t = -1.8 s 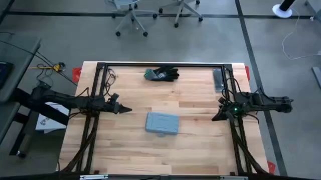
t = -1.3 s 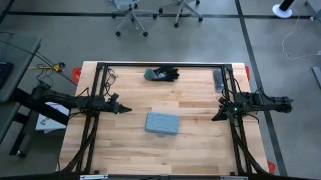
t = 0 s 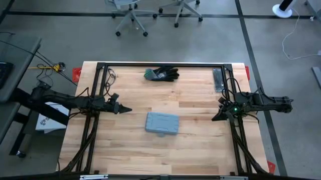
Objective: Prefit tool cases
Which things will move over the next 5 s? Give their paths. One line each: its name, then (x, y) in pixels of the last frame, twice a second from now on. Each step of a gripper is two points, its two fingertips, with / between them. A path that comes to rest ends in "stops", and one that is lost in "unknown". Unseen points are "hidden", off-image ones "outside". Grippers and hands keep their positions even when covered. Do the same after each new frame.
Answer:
robot's left gripper: (132, 110)/(132, 110) (132, 110)/(132, 110) (132, 110)/(132, 110) (132, 110)/(132, 110) (132, 110)/(132, 110) (132, 110)/(132, 110) (132, 110)/(132, 110) (131, 100)/(131, 100) (131, 96)/(131, 96) (129, 90)/(128, 90) (128, 82)/(128, 82)
robot's right gripper: (212, 120)/(212, 120) (212, 120)/(212, 120) (212, 120)/(212, 120) (212, 120)/(212, 120) (212, 120)/(212, 120) (213, 123)/(213, 123) (207, 104)/(207, 104) (208, 92)/(208, 92) (210, 88)/(210, 88) (216, 78)/(216, 78) (227, 73)/(227, 73)

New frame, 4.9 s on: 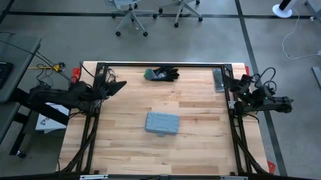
blue-gray plastic tool case: (162, 123) (162, 123) (162, 123) (162, 123) (162, 123) (166, 117) (170, 111) stops
robot's left gripper: (127, 82)/(126, 82) (140, 84)/(140, 84) (145, 89)/(145, 90) (144, 94)/(144, 94) (148, 103)/(148, 103) (148, 107)/(149, 107) (151, 113)/(151, 113) (151, 122)/(151, 122) (152, 119)/(152, 119) (152, 117)/(153, 118) (153, 116)/(153, 117)
robot's right gripper: (223, 74)/(223, 74) (211, 75)/(211, 75) (175, 101)/(175, 101) (169, 122)/(169, 122) (169, 119)/(169, 119) (175, 104)/(175, 104) (179, 94)/(179, 94) (187, 107)/(187, 107) (184, 115)/(184, 115) (184, 112)/(184, 112) (185, 112)/(185, 112)

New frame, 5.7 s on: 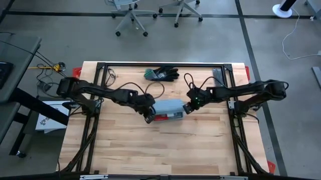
blue-gray plastic tool case: (168, 110) (165, 105) (163, 99) stops
robot's left gripper: (153, 112)/(154, 112) (159, 96)/(159, 97) (158, 91)/(158, 92) (158, 93)/(158, 93) (155, 104)/(155, 104) (147, 103)/(147, 103) (138, 105)/(139, 105) (142, 108)/(142, 108) (147, 114)/(147, 115) (151, 125)/(151, 125) (156, 110)/(156, 110)
robot's right gripper: (184, 110)/(184, 110) (178, 99)/(178, 99) (179, 98)/(179, 98) (179, 104)/(179, 104) (180, 105)/(180, 105) (180, 112)/(180, 112) (176, 115)/(176, 115) stops

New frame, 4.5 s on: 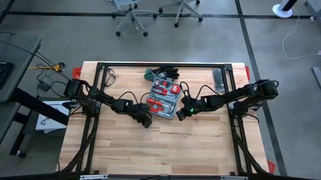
blue-gray plastic tool case: (162, 98) (162, 98) (161, 102) (158, 112) (156, 118) stops
red-handled pliers: (162, 91) (162, 91) (161, 96) (156, 106) (153, 112) stops
robot's left gripper: (151, 125)/(151, 125) (156, 110)/(156, 110) (154, 118)/(154, 118) (151, 131)/(151, 131) (152, 115)/(152, 115) (147, 112)/(147, 112) (149, 105)/(151, 108) (141, 106)/(142, 109) (144, 102)/(144, 106) (141, 104)/(141, 108) (150, 107)/(150, 111)
robot's right gripper: (177, 114)/(177, 114) (177, 114)/(177, 114) (177, 114)/(177, 114) (177, 115)/(177, 115) (176, 116)/(176, 116) (176, 117)/(176, 117) (176, 116)/(176, 116) (175, 114)/(175, 114) (172, 103)/(172, 103) (174, 103)/(174, 103) (168, 113)/(168, 113)

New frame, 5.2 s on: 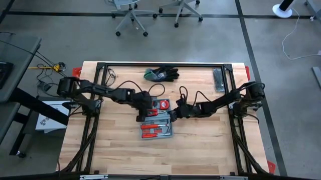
red-handled pliers: (153, 112) (153, 112) (153, 113) (153, 107) (153, 107) (153, 107) (153, 107) (155, 106) (156, 106) (143, 103) (127, 107)
robot's left gripper: (151, 109)/(151, 113) (155, 109)/(154, 113) (154, 110)/(154, 111) (147, 101)/(147, 102) (144, 99)/(145, 100) (150, 104)/(150, 109) (154, 102)/(154, 107) (154, 105)/(154, 108) (154, 105)/(154, 106) (137, 97)/(137, 98) (123, 104)/(123, 105)

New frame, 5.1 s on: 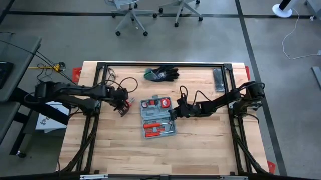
robot's left gripper: (122, 105)/(124, 106) (122, 103)/(124, 106) (135, 82)/(135, 82) (142, 84)/(142, 84) (145, 101)/(145, 101) (150, 107)/(150, 107) (145, 106)/(145, 106) (145, 106)/(144, 110) (145, 107)/(145, 107) (146, 105)/(146, 105) (141, 96)/(141, 96)
robot's right gripper: (169, 111)/(169, 111) (168, 111)/(168, 111) (167, 111)/(167, 111) (166, 113)/(166, 113) (165, 110)/(165, 110) (165, 102)/(165, 102) (164, 102)/(164, 102) (163, 101)/(164, 101) (164, 103)/(164, 102) (164, 106)/(164, 105) (164, 106)/(164, 106)

